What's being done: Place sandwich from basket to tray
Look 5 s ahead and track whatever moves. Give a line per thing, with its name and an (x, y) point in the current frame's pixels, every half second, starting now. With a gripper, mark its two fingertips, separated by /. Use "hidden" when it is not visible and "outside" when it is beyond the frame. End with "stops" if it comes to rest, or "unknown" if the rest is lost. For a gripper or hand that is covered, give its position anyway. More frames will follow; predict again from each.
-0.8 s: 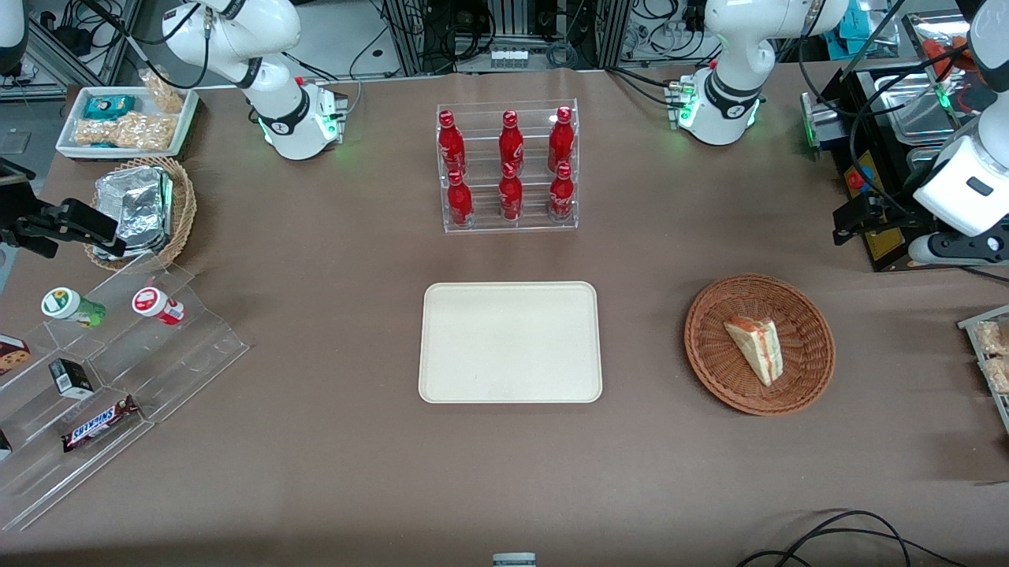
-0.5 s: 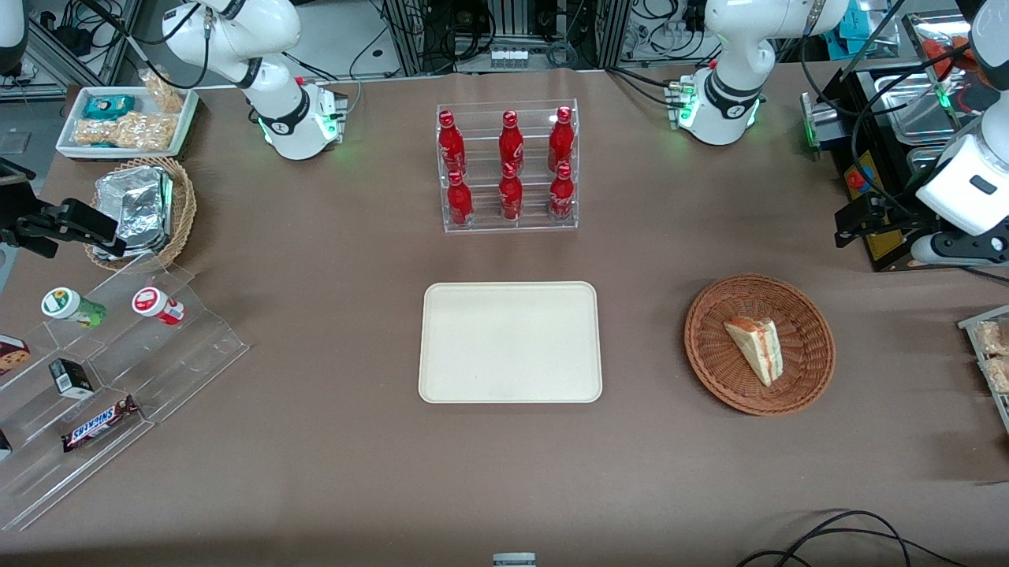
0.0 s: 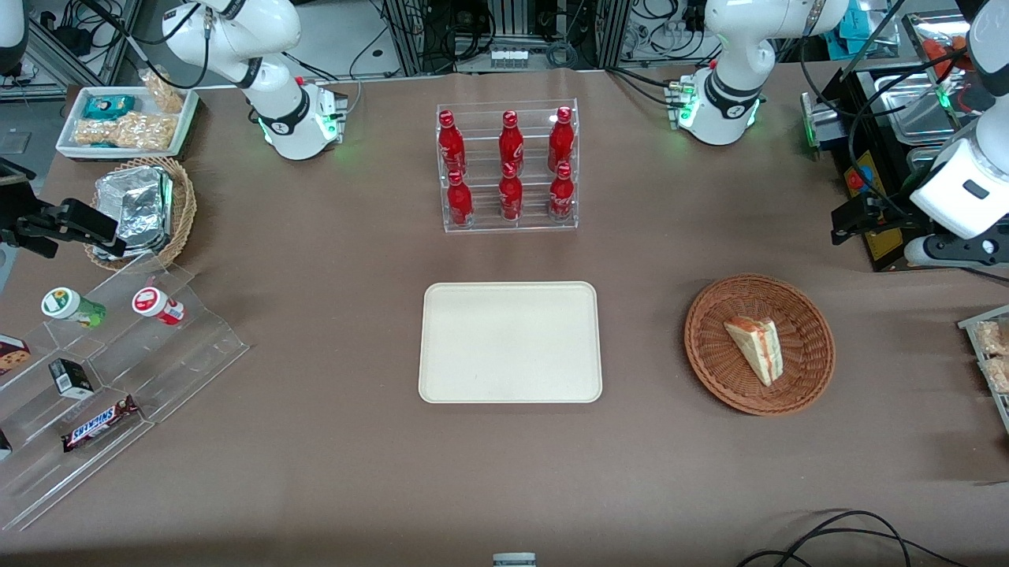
triangular sandwich: (757, 346) (757, 346) (757, 346) (757, 346) (747, 346) (679, 346) (610, 346) (543, 346) (513, 345) stops
gripper: (837, 239)/(902, 241) (812, 256)/(871, 258) (769, 307)/(816, 299) (759, 339)/(794, 314) (747, 349)/(766, 330) (765, 323)/(776, 314) (653, 318)/(661, 316) (540, 331)/(547, 330) (511, 333)/(518, 332) (497, 336)/(525, 330) (508, 296)/(558, 289)

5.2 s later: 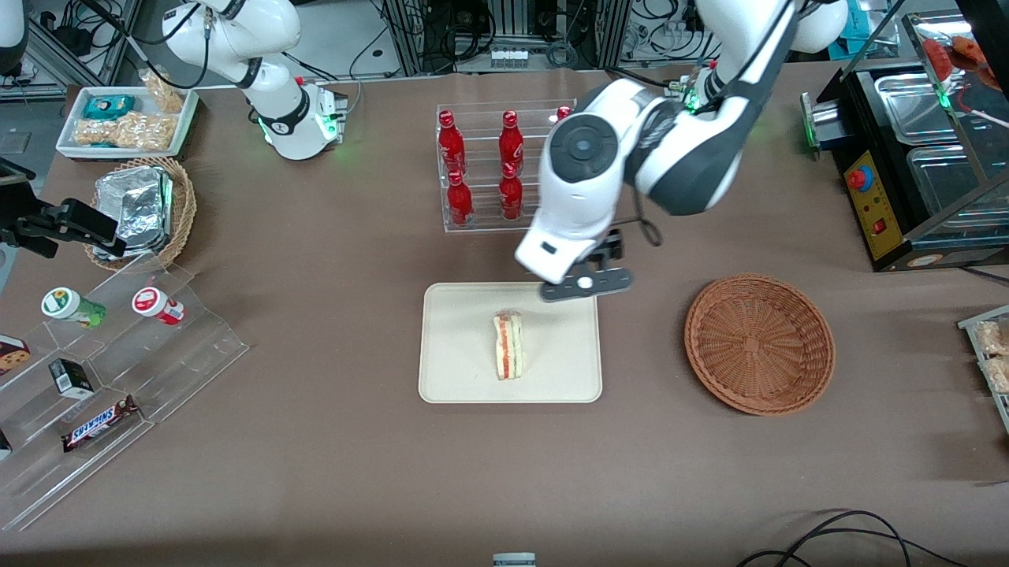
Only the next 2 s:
gripper: (545, 275)/(597, 266) (649, 282)/(700, 265) (753, 242)/(810, 234) (822, 219)/(884, 221) (849, 238)/(913, 239)

